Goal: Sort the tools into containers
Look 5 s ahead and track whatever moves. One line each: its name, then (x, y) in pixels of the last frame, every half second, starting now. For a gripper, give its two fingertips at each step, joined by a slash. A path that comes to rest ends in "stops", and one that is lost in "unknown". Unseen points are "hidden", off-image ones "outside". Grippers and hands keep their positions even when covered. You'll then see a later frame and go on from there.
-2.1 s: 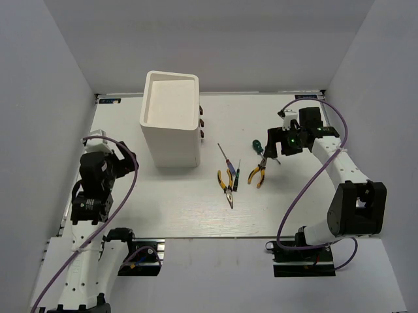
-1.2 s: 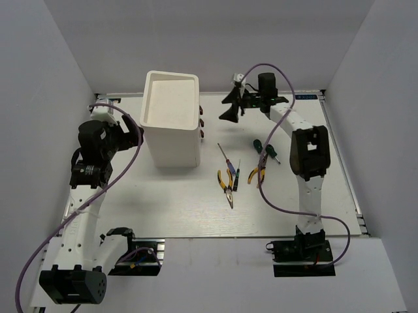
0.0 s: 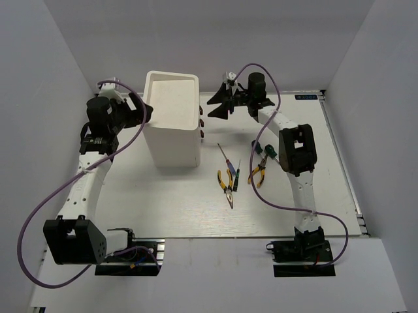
white top drawer: (175, 110) (175, 110) (175, 110) (178, 110) (186, 110) (193, 110) stops
robot's left gripper: (133, 111)/(151, 108) (135, 109)/(152, 106) (139, 110)/(152, 108) (143, 111)/(150, 109) (144, 111)/(150, 110) (145, 110)/(151, 109) (141, 110)/(157, 108) (134, 80)/(135, 80) (186, 129)/(195, 132) (204, 165)/(215, 169) (211, 169)/(224, 174)
robot's right gripper: (207, 114)/(206, 103) (201, 117)/(200, 106) (199, 112)/(199, 106) (202, 111)/(202, 111) (212, 110)/(212, 110) (221, 109)/(221, 109) (230, 117)/(236, 105) (251, 128)/(251, 128) (264, 174)/(272, 170) (258, 180)/(269, 178) (265, 179)/(265, 179)

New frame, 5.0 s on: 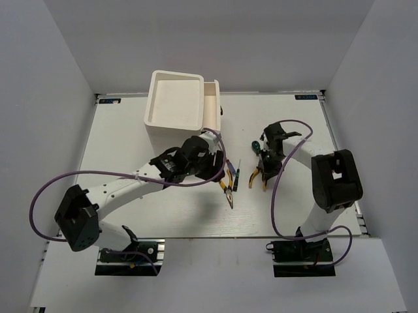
small yellow-handled pliers: (259, 173) (255, 132) (228, 92) (216, 83) (212, 89) (212, 89) (212, 89) (211, 90) (209, 97) (208, 110) (210, 112)
robot's left gripper: (211, 169)/(224, 174) (210, 181)/(225, 185) (211, 186)/(226, 189) (209, 188)/(224, 191) stops
robot's right gripper: (265, 179)/(265, 179) (263, 139)/(264, 139) (227, 93)/(228, 92) (221, 90)/(223, 89) (217, 96)/(218, 96) (216, 97)/(218, 96) (216, 97)/(217, 96) (214, 98)/(216, 98) (211, 101)/(213, 100) (205, 102)/(212, 100) (223, 95)/(225, 94)

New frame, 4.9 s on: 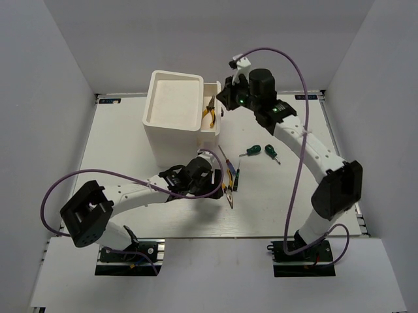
large yellow-handled pliers: (227, 188) (227, 188) (227, 189) (229, 192) (234, 198) (251, 136) (229, 70) (219, 76) (214, 83) (212, 95) hidden
thin black and green screwdriver: (237, 177) (237, 177) (240, 177) (249, 178) (259, 178) (268, 174) (273, 171) stops
robot's left gripper: (207, 191)/(222, 193) (213, 191)/(228, 193) (215, 183)/(227, 183) (222, 183)/(226, 183) (233, 189)/(233, 189) (243, 123)/(244, 123) (220, 63)/(220, 63) (214, 74)/(215, 74) (210, 82)/(211, 82) (204, 95)/(208, 94) (209, 84)/(209, 84)
robot's right gripper: (218, 96)/(218, 96) (249, 127)/(251, 126) (256, 140)/(259, 139) (261, 143)/(263, 142) (264, 143)/(266, 142) (277, 147)/(277, 147) (280, 158)/(280, 158) (281, 159)/(281, 159) (284, 159)/(284, 159) (285, 158)/(285, 158) (281, 159)/(281, 159)

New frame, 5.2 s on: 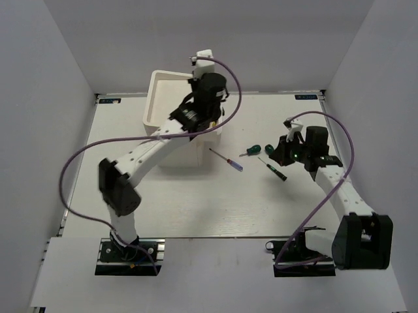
white top drawer: (196, 110) (196, 110) (196, 110) (191, 110) (184, 110) (178, 110) stops
robot's left gripper: (200, 81)/(200, 81) (106, 101)/(121, 91) (114, 124)/(125, 114) (134, 123)/(144, 114) (137, 126)/(147, 117) (134, 132)/(146, 122) (131, 135)/(142, 124) (131, 139)/(143, 129) (131, 141)/(143, 131) stops
robot's right gripper: (270, 156)/(270, 156) (239, 109)/(239, 109) (229, 113)/(229, 113) (218, 116)/(218, 116) (206, 113)/(206, 113) (204, 117)/(206, 116) (207, 135)/(211, 127) (205, 130)/(207, 119) (203, 129)/(206, 120) (203, 127)/(205, 118) (204, 122)/(204, 122)

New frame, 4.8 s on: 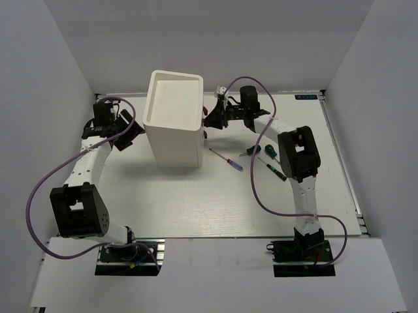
white middle drawer: (180, 123) (181, 123) (196, 123) (206, 123) stops
stubby green screwdriver: (272, 153) (272, 153) (272, 153) (272, 153) (272, 153) (272, 153) (260, 141) (236, 118) (212, 132) hidden hidden
robot's left gripper: (132, 142)/(144, 131) (133, 143)/(144, 132) (132, 142)/(144, 132) (114, 141)/(127, 129) (118, 139)/(133, 133) (120, 144)/(137, 139) (122, 150)/(138, 145) (126, 150)/(142, 145) (127, 149)/(143, 144) (138, 147)/(139, 146) (136, 150)/(147, 147)
robot's right gripper: (203, 124)/(204, 120) (206, 122)/(206, 122) (221, 121)/(221, 121) (231, 130)/(239, 118) (269, 132)/(280, 126) (268, 154)/(280, 148) (267, 152)/(273, 149) (233, 109)/(238, 106) (212, 120)/(219, 119) (246, 114)/(246, 114) (254, 154)/(254, 138)

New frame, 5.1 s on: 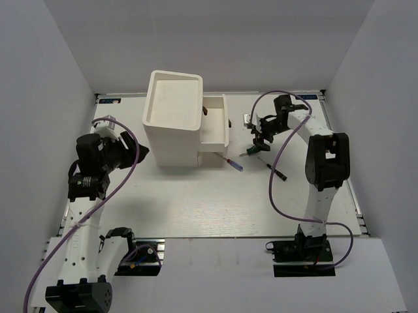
white middle drawer: (206, 123) (206, 123) (206, 123) (206, 123) (206, 123) (206, 123) (206, 123) (204, 123) (192, 124) (184, 126) (184, 126)
stubby green screwdriver: (251, 151) (251, 151) (251, 151) (249, 128) (227, 123) (201, 132) hidden hidden hidden hidden hidden
robot's left gripper: (136, 152)/(147, 149) (136, 153)/(148, 150) (136, 154)/(148, 150) (138, 156)/(149, 153) (139, 155)/(150, 152) (136, 156)/(147, 152) (127, 152)/(130, 150) (138, 133)/(148, 126) (142, 132)/(151, 125) (143, 134)/(152, 127) (124, 139)/(133, 132)
robot's right gripper: (253, 150)/(252, 134) (256, 153)/(252, 139) (254, 156)/(252, 147) (252, 132)/(253, 125) (217, 119)/(223, 119) (210, 113)/(218, 114) (238, 107)/(238, 107) (225, 125)/(225, 125) (213, 121)/(213, 121) (206, 124)/(206, 124) (220, 140)/(227, 134)

